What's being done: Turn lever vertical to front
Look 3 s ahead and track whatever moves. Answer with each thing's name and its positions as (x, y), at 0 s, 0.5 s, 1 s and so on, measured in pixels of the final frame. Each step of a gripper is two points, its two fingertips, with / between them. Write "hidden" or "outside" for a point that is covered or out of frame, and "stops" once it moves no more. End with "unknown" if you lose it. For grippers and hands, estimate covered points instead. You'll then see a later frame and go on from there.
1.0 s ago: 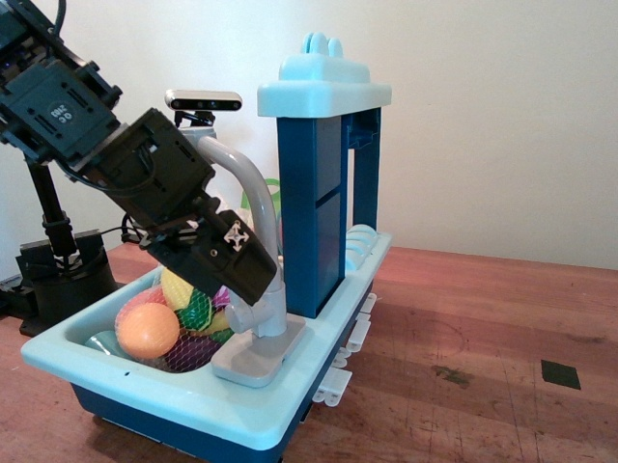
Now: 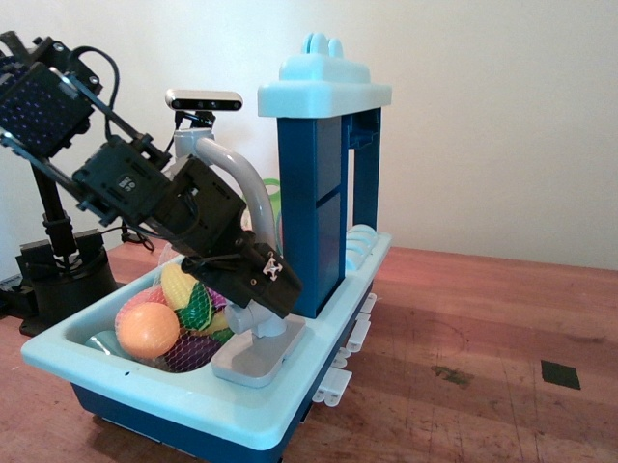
black robot gripper: (294, 303)/(281, 297) (323, 305)/(310, 300) (280, 292)/(268, 287) (227, 279)/(216, 276) (174, 266)/(163, 264) (96, 224)/(87, 224) (81, 215)/(72, 216)

